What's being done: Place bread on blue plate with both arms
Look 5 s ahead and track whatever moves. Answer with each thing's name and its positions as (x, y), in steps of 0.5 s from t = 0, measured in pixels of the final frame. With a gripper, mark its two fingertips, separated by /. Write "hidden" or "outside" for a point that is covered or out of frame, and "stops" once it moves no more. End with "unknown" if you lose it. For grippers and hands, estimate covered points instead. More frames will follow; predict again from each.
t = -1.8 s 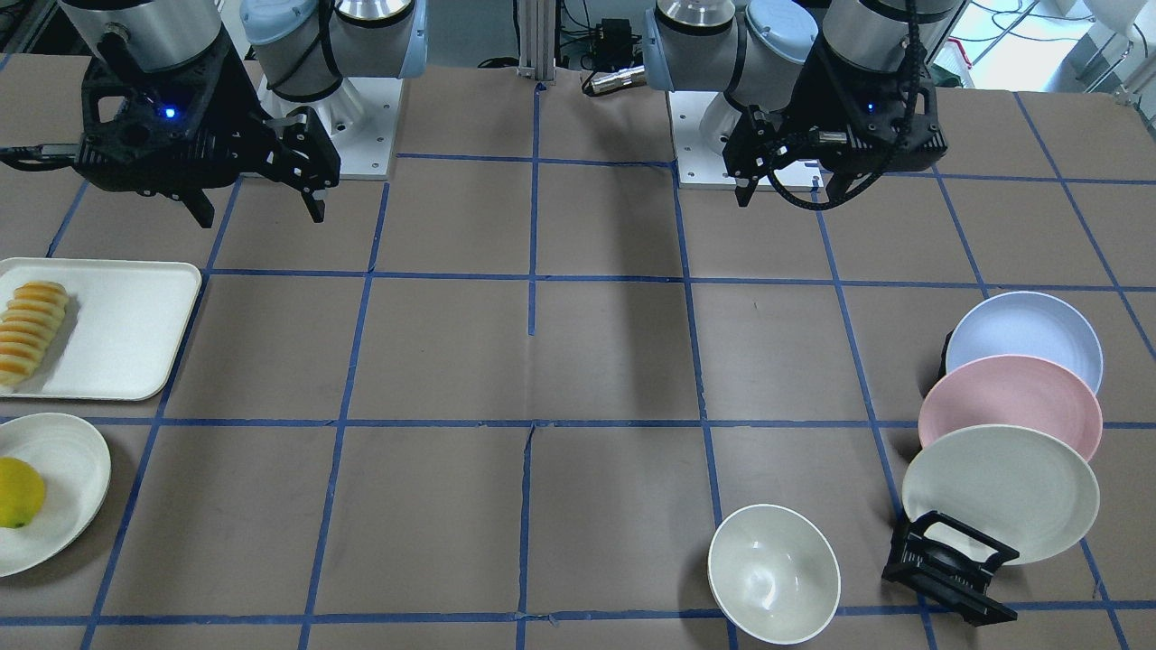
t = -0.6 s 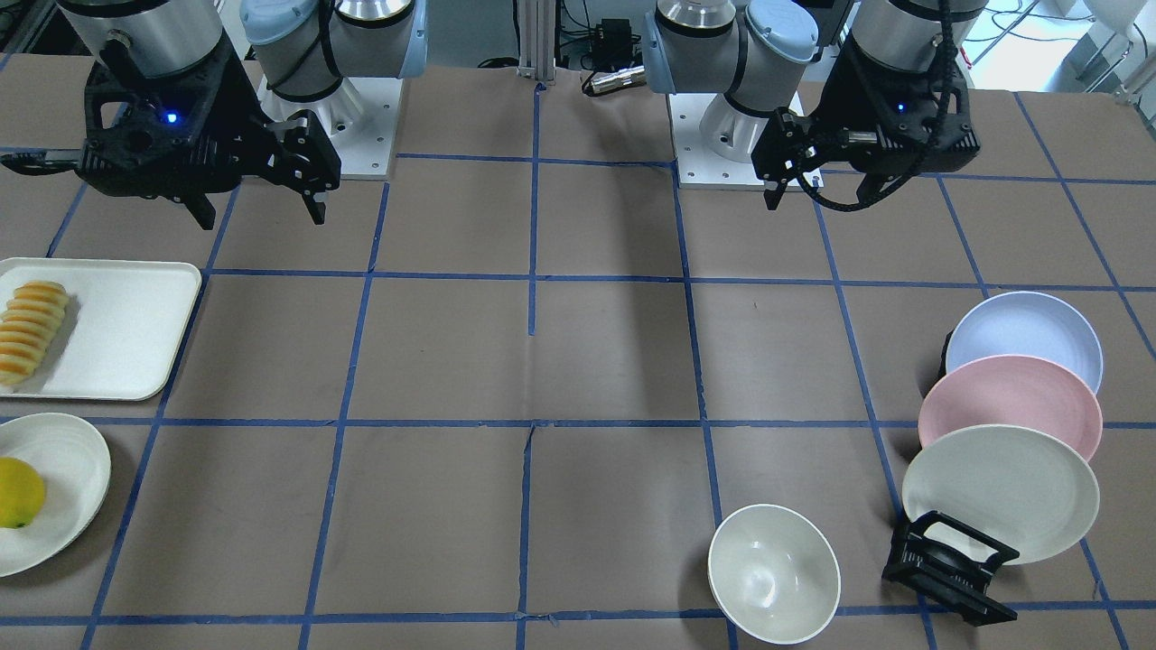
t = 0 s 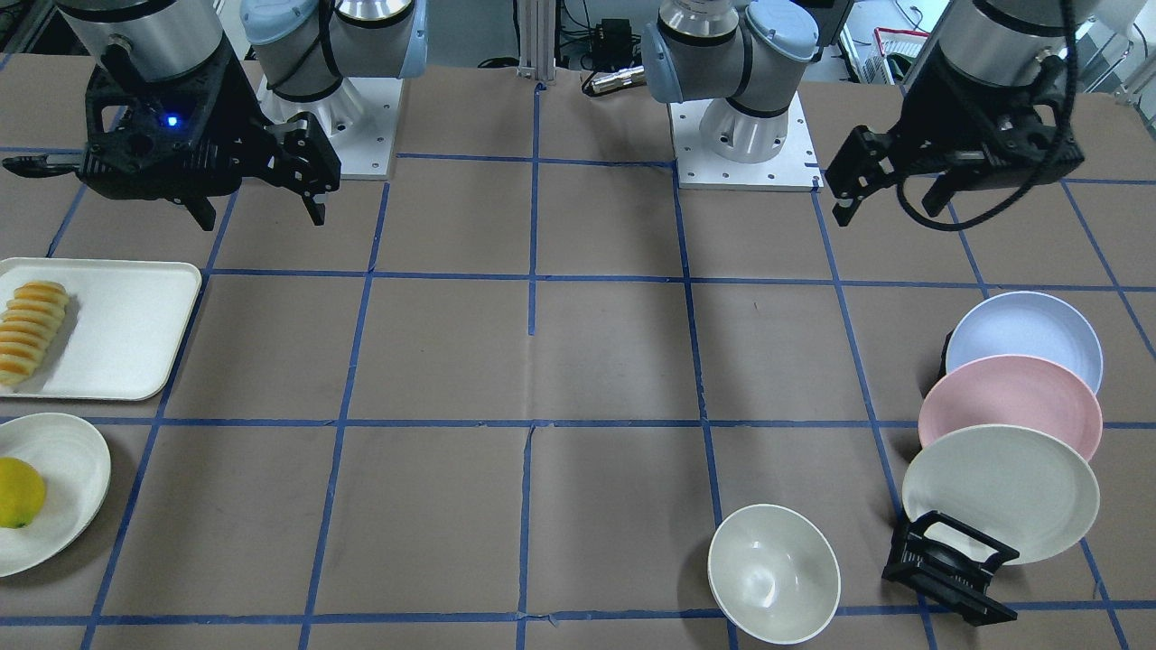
blue plate: (1024, 347) (1024, 347) (1024, 347) (1024, 347) (1024, 347) (1024, 347) (1023, 347) (1020, 347) (1021, 347) (1033, 345) (1057, 330)
robot's left gripper: (957, 215)/(879, 229) (1083, 217)/(1024, 243) outside/(1113, 251) outside/(1133, 295) (1138, 335)/(1097, 343) (1113, 350)/(1077, 358) (1093, 359)/(1061, 367) (1073, 363)/(1049, 369) (1061, 363)/(1052, 366) (1079, 360)/(1076, 361) (1112, 340)/(1110, 340)
robot's right gripper: (314, 221)/(215, 226) (303, 226)/(205, 229) (233, 242)/(144, 241) (124, 272)/(45, 273) (70, 295)/outside (53, 313)/outside (51, 328)/outside (51, 333)/outside (40, 336)/(2, 337) (31, 335)/(5, 336) (32, 328)/(5, 329)

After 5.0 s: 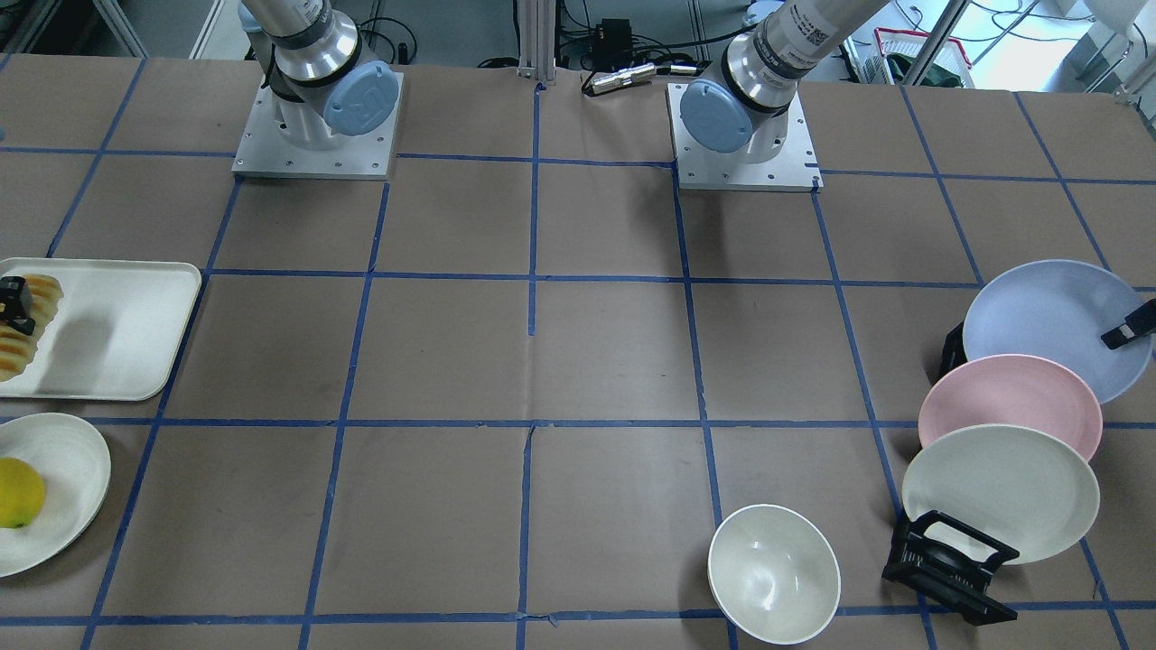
striped bread loaf: (22, 327) (25, 319) (81, 321) (143, 324) (203, 327) (251, 329) (299, 331) (354, 343) (412, 359) (445, 386) (475, 412)
blue plate: (1057, 332) (1070, 291) (991, 303) (902, 322) (809, 342) (691, 372) (573, 402) (524, 420) (513, 431) stops
robot's left gripper: (1111, 341)/(1109, 342) (1128, 287)/(1127, 287) (1104, 237)/(1103, 238) (1018, 281)/(1017, 281) (859, 356)/(857, 357) (679, 409)/(677, 410) (602, 422)/(600, 423) (574, 436)/(572, 436) (575, 440)/(567, 441) (626, 448)/(589, 457) (735, 449)/(674, 464)
robot's right gripper: (32, 328)/(5, 330) (44, 316)/(16, 318) (100, 306)/(70, 306) (171, 302)/(140, 303) (217, 326)/(184, 327) (281, 325)/(247, 328) (307, 325)/(274, 328) (382, 330)/(352, 332) (428, 357)/(399, 358) (467, 399)/(440, 400) (489, 410)/(458, 410)

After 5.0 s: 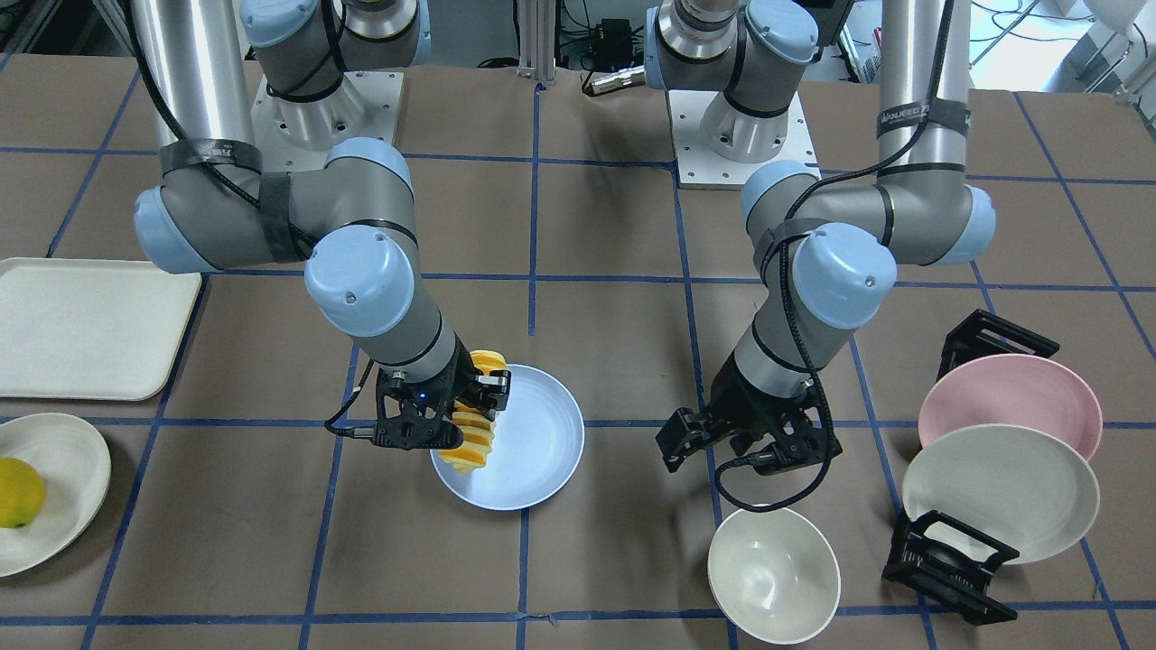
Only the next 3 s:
striped bread loaf: (475, 412) (479, 420) (484, 429) stops
robot's left gripper: (730, 450)/(669, 465) (823, 389)/(752, 408) (863, 302)/(780, 309) (849, 235)/(766, 236) (853, 221)/(770, 223) stops
robot's right gripper: (488, 410)/(457, 410) (510, 408)/(443, 407) (441, 395)/(363, 396) (339, 293)/(247, 294) (343, 244)/(249, 247) (350, 258)/(257, 262) (351, 261)/(257, 265)

